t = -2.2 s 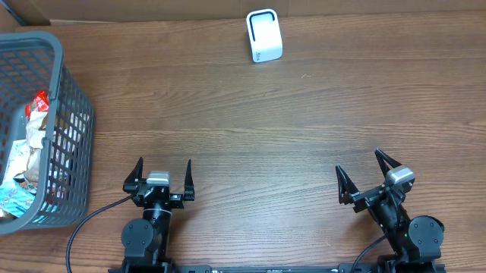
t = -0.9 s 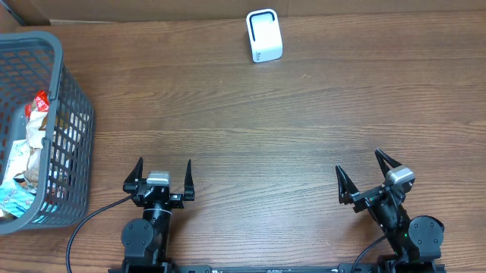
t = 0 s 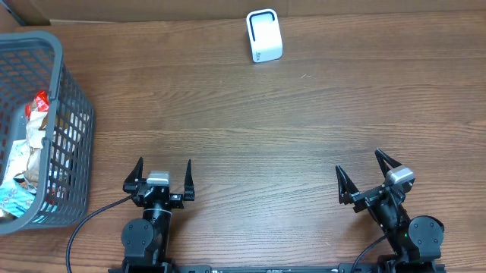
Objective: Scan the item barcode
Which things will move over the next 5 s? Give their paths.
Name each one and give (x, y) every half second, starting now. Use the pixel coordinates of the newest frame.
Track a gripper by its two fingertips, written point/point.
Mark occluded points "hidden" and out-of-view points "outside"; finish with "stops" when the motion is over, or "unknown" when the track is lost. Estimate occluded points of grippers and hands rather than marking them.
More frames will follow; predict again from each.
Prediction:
robot's left gripper: (145, 159)/(186, 161) (146, 159)/(187, 162) (146, 158)/(187, 162) (150, 158)/(191, 163) (148, 157)/(190, 162) (141, 137)/(187, 146) (152, 99)/(196, 106) (135, 84)/(181, 84) (11, 113)/(55, 83) outside/(7, 101) outside/(20, 135)

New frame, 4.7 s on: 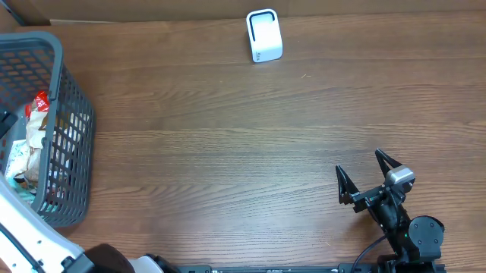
beige and brown snack pouch: (38, 149) (38, 149) (38, 149) (38, 149) (38, 148) (37, 144) (36, 140) (20, 123) (8, 82) (131, 57) (230, 91)
small teal packet: (16, 197) hidden (16, 197) (16, 197) (16, 197) (17, 196) (18, 196) (24, 195) (33, 194) hidden (33, 194)
robot's left gripper: outside (8, 166)/(40, 136) (33, 165)/(64, 143) (36, 163)/(65, 145) (37, 163)/(68, 145) (48, 156)/(60, 150) (36, 143)/(45, 138) (9, 126)/(19, 120) outside (121, 48)/(135, 48) (226, 89)/(237, 90)

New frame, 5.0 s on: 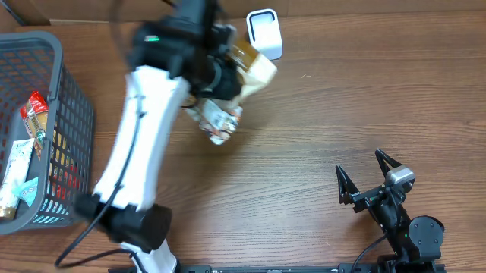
beige and brown snack pouch: (230, 91) (245, 132) (251, 143) stops
red-ended spaghetti packet: (49, 146) (49, 146) (49, 146) (49, 146) (49, 146) (49, 146) (49, 146) (49, 146) (46, 144) (26, 136) (32, 94)
robot's left gripper: (226, 89)/(237, 90) (241, 131)/(250, 130) (235, 142)/(257, 138) (166, 68)/(214, 65) outside/(12, 90) (1, 135)/(36, 105) (36, 156)/(64, 134) (48, 171)/(72, 150) (57, 159)/(59, 157) (43, 152)/(46, 151) outside

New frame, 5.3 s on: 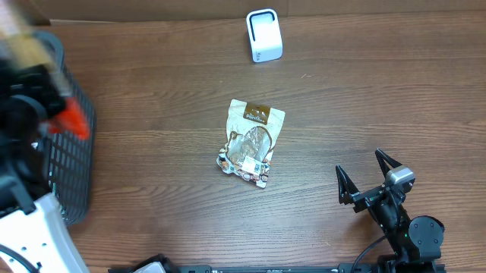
beige and brown snack pouch: (251, 143) (251, 143) (261, 143) (275, 145) stops
red-ended spaghetti packet: (40, 64) (150, 98) (219, 123) (223, 129) stops
small teal packet: (38, 194) (38, 194) (38, 194) (38, 194) hidden (38, 194) (38, 194) (38, 194) (34, 182) (27, 162) (24, 55)
robot's left gripper: (46, 73)/(49, 72) (188, 121)/(191, 121) (206, 141)/(232, 137) (180, 93)/(219, 84) outside/(34, 113) outside/(15, 147) outside/(33, 169) (31, 212)/(63, 186) (46, 196)/(47, 195) (22, 152)/(24, 151) (30, 44)/(32, 43)

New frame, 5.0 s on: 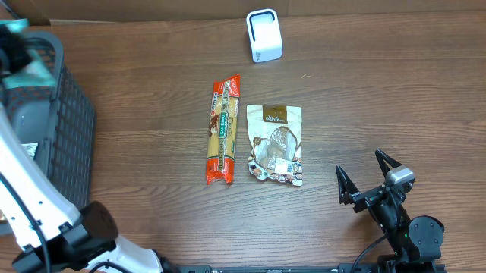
red-ended spaghetti packet: (223, 129) (223, 129) (223, 129) (237, 129) stops
small teal packet: (24, 55) (172, 91) (193, 140) (207, 139) stops
robot's left gripper: (30, 44)/(32, 43) (177, 83)/(179, 82) (192, 131)/(198, 130) (205, 134)/(222, 131) (189, 124)/(206, 118) (51, 83)/(76, 67) outside/(1, 116) (18, 165)/(50, 151) (14, 162)/(45, 158) outside/(27, 174) (9, 182)/(33, 177)

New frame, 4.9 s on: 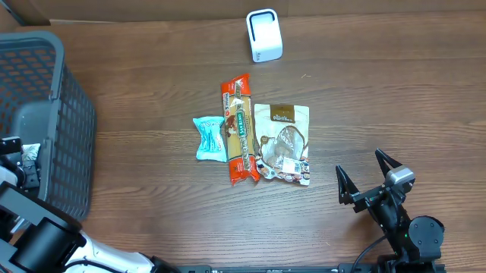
grey plastic basket: (36, 129) (36, 129) (39, 128) (41, 128) (68, 128) (83, 134) (82, 144) (82, 150) stops
white tube with gold cap: (16, 181) (15, 180) (20, 141) (24, 103) (99, 94) (140, 99) (124, 100) (131, 96) (169, 93) (245, 113) (244, 143)
robot's left gripper: (6, 183)/(37, 176) (21, 175)/(22, 175) (36, 137)/(36, 137) outside (134, 90)/(134, 90) (136, 95)/(136, 95) (124, 96)/(124, 96) (102, 95)/(102, 95) (181, 88)/(181, 88) (243, 111)/(243, 111) (235, 138)/(250, 136)

